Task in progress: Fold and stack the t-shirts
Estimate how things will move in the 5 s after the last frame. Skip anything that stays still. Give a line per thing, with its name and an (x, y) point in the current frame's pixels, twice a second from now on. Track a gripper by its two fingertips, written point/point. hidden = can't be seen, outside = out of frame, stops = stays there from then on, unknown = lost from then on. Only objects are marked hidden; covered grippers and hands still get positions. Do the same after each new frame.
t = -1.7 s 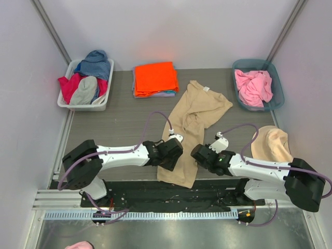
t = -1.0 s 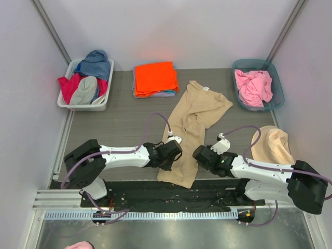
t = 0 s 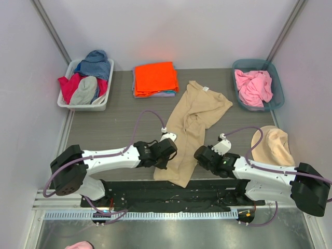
robot's left gripper: (164, 163)/(164, 164) (164, 164)/(164, 164) (159, 168)/(159, 168) (159, 167)/(159, 167) (159, 165)/(159, 165) (157, 167)/(158, 167) (158, 168)/(158, 169) (158, 169)/(158, 169) (158, 169)/(158, 169) (161, 170)/(161, 170) (160, 171)/(161, 171)
robot's right gripper: (201, 159)/(201, 159) (201, 159)/(201, 159) (201, 158)/(201, 158) (205, 158)/(205, 158) (206, 159)/(206, 159) (203, 158)/(210, 162) (188, 166)/(195, 169) (185, 175)/(187, 176) (190, 172)/(190, 172) (197, 177)/(197, 177) (199, 177)/(199, 177)

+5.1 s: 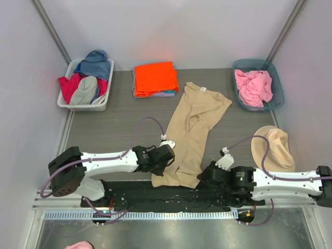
tan t-shirt: (191, 133) (191, 133) (190, 134) (189, 134) (189, 134) (190, 133) (194, 127) (198, 121) stops
robot's left gripper: (160, 171)/(161, 171) (160, 171)/(161, 171) (159, 163)/(168, 169) (158, 149)/(172, 158) (156, 148)/(170, 157) (151, 150)/(165, 159) (145, 152)/(159, 160) (145, 152)/(160, 159) (146, 155)/(160, 162) (146, 157)/(161, 163) (146, 158)/(161, 164)
robot's right gripper: (199, 177)/(200, 177) (201, 178)/(201, 178) (202, 175)/(212, 180) (204, 144)/(218, 151) (210, 117)/(223, 123) (202, 113)/(214, 118) (205, 95)/(216, 99) (205, 88)/(217, 91) (193, 75)/(204, 77) (188, 90)/(196, 90) (190, 90)/(196, 90)

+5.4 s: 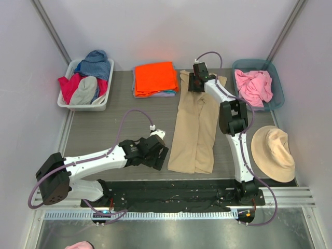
robot's left gripper: (146, 158)/(161, 164) (146, 158)/(161, 165) (146, 159)/(161, 165) (148, 159)/(162, 165) (148, 159)/(163, 165) (149, 160)/(163, 165) (149, 161)/(163, 166) (151, 160)/(165, 166) (165, 159)/(178, 164) (172, 166)/(177, 167) (176, 167)/(176, 167)
robot's right gripper: (191, 90)/(197, 90) (194, 89)/(199, 90) (197, 90)/(197, 90) (200, 88)/(201, 88) (206, 90)/(207, 90) (214, 94)/(214, 94) (217, 107)/(221, 108) (221, 103)/(228, 106) (217, 135)/(228, 140) (216, 150)/(227, 156) (214, 164)/(224, 171)

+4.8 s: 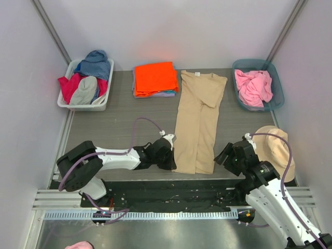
tan t-shirt: (199, 121) (199, 121) (199, 121) (199, 119) (199, 117) (199, 113) (200, 108) (200, 106) stops
robot's left gripper: (175, 167)/(176, 167) (176, 167)/(176, 168) (176, 168)/(176, 168) (175, 165)/(175, 166) (176, 157)/(176, 157) (184, 145)/(184, 145) (185, 122)/(185, 122) (186, 115)/(186, 115) (182, 111)/(182, 111) (177, 99)/(190, 96) (167, 121)/(179, 119)
robot's right gripper: (215, 160)/(225, 167) (211, 169)/(221, 175) (210, 169)/(214, 172) (212, 162)/(212, 162) (216, 159)/(216, 159) (214, 148)/(215, 148) (211, 131)/(211, 131) (215, 117)/(215, 118) (214, 115)/(214, 115) (217, 99)/(226, 106) (215, 113)/(225, 120)

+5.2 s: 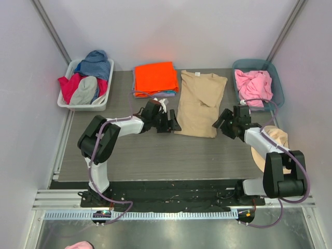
tan t-shirt: (200, 104) (200, 104) (200, 104) (199, 108) (196, 121) (195, 131) (194, 135) (194, 134) (194, 130) (194, 128) (196, 124)
robot's left gripper: (170, 131)/(181, 129) (174, 130)/(178, 129) (178, 129)/(178, 129) (176, 133)/(176, 133) (171, 151)/(171, 151) (169, 159)/(169, 159) (167, 166)/(167, 166) (171, 148)/(171, 148) (170, 130)/(170, 130) (177, 117)/(177, 117) (175, 108)/(178, 107)
robot's right gripper: (214, 125)/(224, 132) (212, 128)/(222, 135) (212, 133)/(217, 136) (214, 137)/(214, 137) (214, 150)/(214, 150) (215, 162)/(215, 162) (218, 165)/(218, 165) (219, 153)/(219, 153) (213, 133)/(213, 133) (212, 122)/(212, 122) (218, 110)/(223, 114)

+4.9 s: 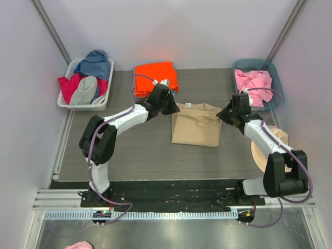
tan t-shirt: (197, 125) (196, 121) (196, 121) (196, 121) (196, 121) (196, 121) (196, 121) (193, 125) (187, 132) stops
robot's left gripper: (178, 110)/(178, 110) (151, 102)/(163, 95) (160, 133)/(174, 128) (157, 142)/(171, 138) (151, 140)/(165, 135) (148, 143)/(163, 139) (146, 146)/(161, 141) (146, 147)/(160, 143) (145, 148)/(159, 143) stops
robot's right gripper: (219, 116)/(219, 116) (226, 102)/(234, 109) (217, 120)/(225, 126) (211, 139)/(217, 143) (192, 148)/(199, 152) (208, 138)/(219, 144) (213, 135)/(225, 141) (210, 137)/(210, 137) (178, 155)/(183, 156) (180, 139)/(191, 141) (202, 127)/(214, 130)

